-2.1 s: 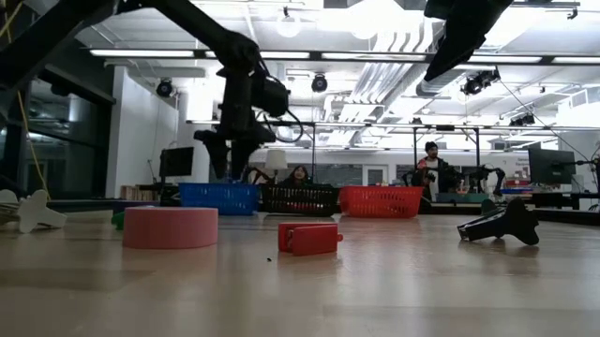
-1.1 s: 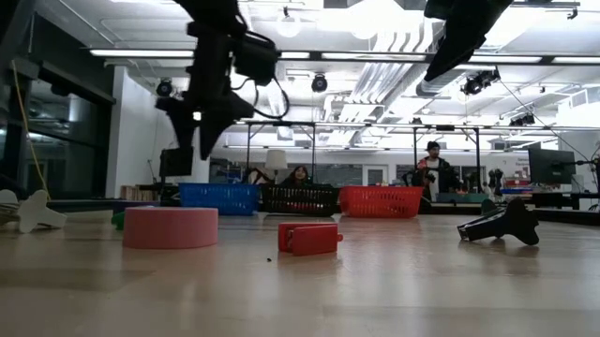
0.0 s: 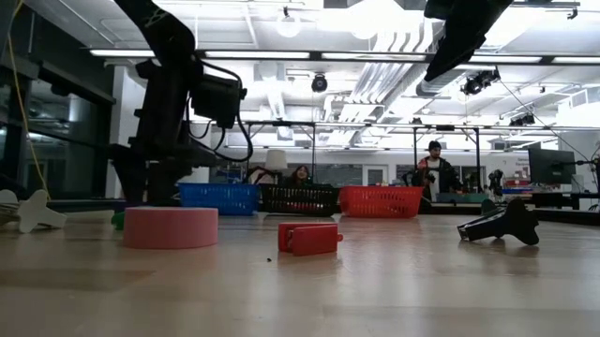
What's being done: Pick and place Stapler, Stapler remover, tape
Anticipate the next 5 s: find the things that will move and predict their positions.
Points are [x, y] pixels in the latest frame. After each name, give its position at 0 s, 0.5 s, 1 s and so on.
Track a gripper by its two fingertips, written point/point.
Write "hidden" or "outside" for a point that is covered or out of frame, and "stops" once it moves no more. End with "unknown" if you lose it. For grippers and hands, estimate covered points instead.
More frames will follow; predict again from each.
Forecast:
purple tape roll: [134, 207] [159, 200] [287, 107] [291, 64] [296, 21] [297, 9] [296, 13] [308, 23] [359, 58] [368, 113] [365, 154]
robot's left gripper: [135, 214]/[151, 217] [175, 204]/[178, 204] [302, 95]/[303, 93] outside outside outside outside outside [315, 23]/[321, 3] [308, 25]/[314, 6] [306, 31]/[313, 11]
robot's right gripper: [428, 74]/[426, 80] [424, 71]/[422, 78] [407, 59]/[406, 67] [379, 11]/[378, 23] outside outside outside [339, 4]/[340, 6] [369, 64]/[370, 65] [370, 125]/[372, 125] [369, 178]/[371, 179]

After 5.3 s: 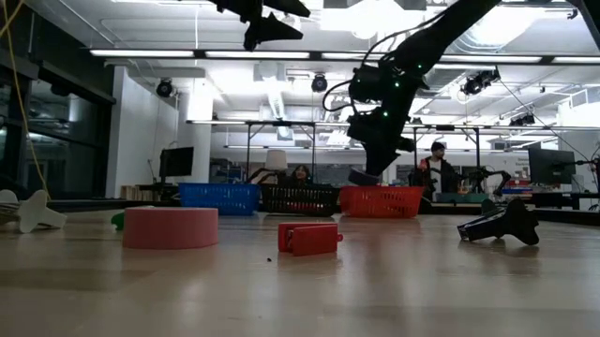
robot's left gripper: [304, 35]/[311, 15] [303, 36]/[310, 16] [303, 36]/[310, 17] [303, 36]/[310, 17] [303, 37]/[310, 17] [303, 37]/[310, 17] [302, 40]/[308, 20] [273, 75]/[282, 55] [245, 91]/[259, 74] [225, 141]/[227, 130] [188, 195]/[191, 184]
robot's right gripper: [370, 178]/[371, 178] [367, 179]/[369, 179] [368, 185]/[369, 185] [368, 186]/[370, 186] [368, 186]/[370, 186] [367, 186]/[372, 187] [370, 168]/[378, 170] [379, 121]/[387, 125] [396, 81]/[403, 87] [406, 75]/[410, 81] [407, 75]/[410, 81]

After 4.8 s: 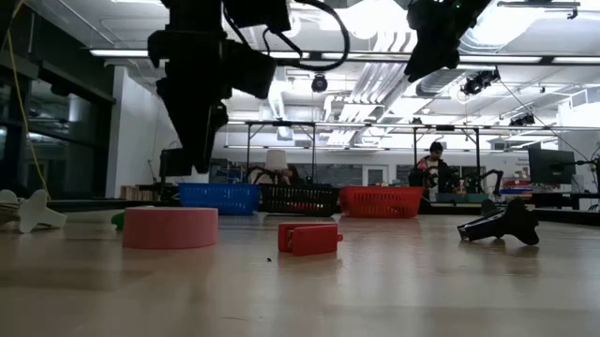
pink tape roll: [171, 227] [171, 227] [176, 227] [173, 225] [198, 208] [287, 135] [331, 48] [351, 16] [355, 8] [358, 2] hidden
robot's left gripper: [204, 175]/[198, 168] [175, 216]/[183, 204] [183, 223]/[188, 220] [177, 236]/[169, 237] [191, 231]/[190, 232] [294, 140]/[296, 140] [325, 50]/[327, 50] [347, 22]/[349, 22] [350, 16]/[353, 15] [357, 8]/[360, 7] outside
robot's right gripper: [406, 74]/[410, 81] [407, 74]/[410, 81] [406, 71]/[409, 79] [404, 69]/[407, 77] [401, 63]/[403, 71] [391, 55]/[391, 63] [382, 33]/[379, 42] [368, 3]/[364, 12] [365, 10]/[363, 18] outside outside

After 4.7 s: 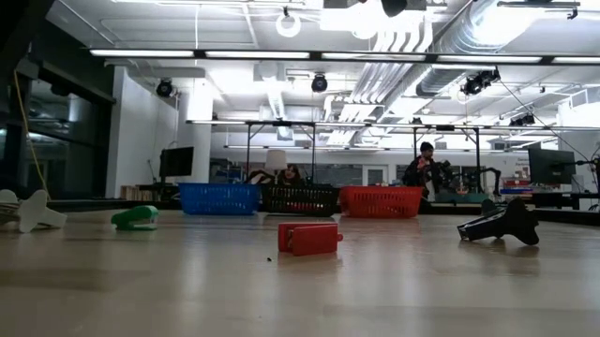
pink tape roll: hidden hidden hidden [371, 13] [370, 76] [373, 152] [386, 175] [389, 180] [392, 186] stops
robot's left gripper: outside outside [365, 0]/outside [337, 1]/outside [307, 18]/[319, 14] [297, 25]/[308, 23] stops
robot's right gripper: outside outside outside outside [361, 71]/[361, 73] [363, 150]/[364, 152] [375, 171]/[377, 173] [380, 173]/[382, 175] [384, 184]/[387, 186] [379, 183]/[386, 187] [381, 159]/[392, 167]

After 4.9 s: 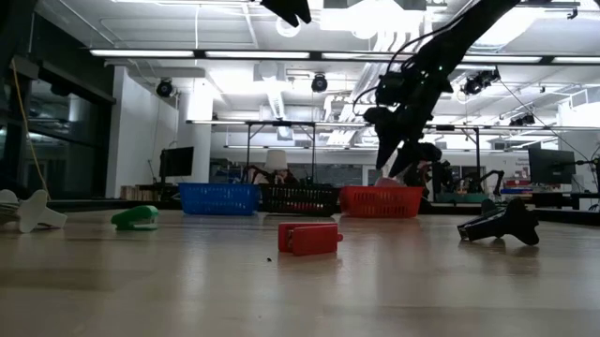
robot's left gripper: [296, 27]/[308, 24] [292, 30]/[305, 26] [284, 36]/[300, 30] [279, 40]/[295, 33] [272, 46]/[287, 36] [267, 68]/[280, 59] stops
robot's right gripper: [378, 168]/[389, 176] [387, 134]/[395, 142] [392, 89]/[391, 101] [414, 74]/[401, 87] [433, 78]/[409, 105] [481, 143]/[442, 163] [508, 187]/[465, 198] [505, 195]/[463, 196] [494, 196]/[457, 195] [490, 196]/[454, 195] [511, 230]/[471, 221]

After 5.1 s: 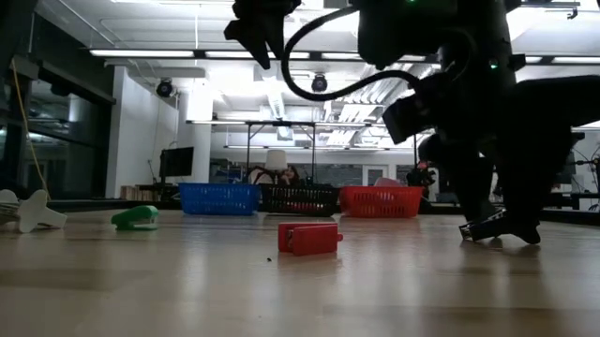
black staple remover: [502, 223] [500, 222] [496, 218] [484, 197] [428, 112] [397, 62] [380, 41] [372, 32] [369, 29] stops
robot's left gripper: [268, 70]/[280, 62] [268, 70]/[279, 62] [268, 70]/[279, 62] [268, 70]/[279, 62] [273, 69]/[284, 60] [318, 46]/[326, 34] [349, 15]/outside [355, 31]/[362, 16] [355, 30]/[364, 17] [353, 32]/[361, 20] [356, 28]/[359, 23]
robot's right gripper: [520, 235]/[478, 225] [535, 239]/[494, 229] [516, 235]/[502, 232] [508, 214]/[496, 212] [443, 125]/[438, 128] [399, 68]/[397, 72] [380, 54]/[379, 57] [365, 41]/[364, 45] [357, 31]/[356, 36] stops

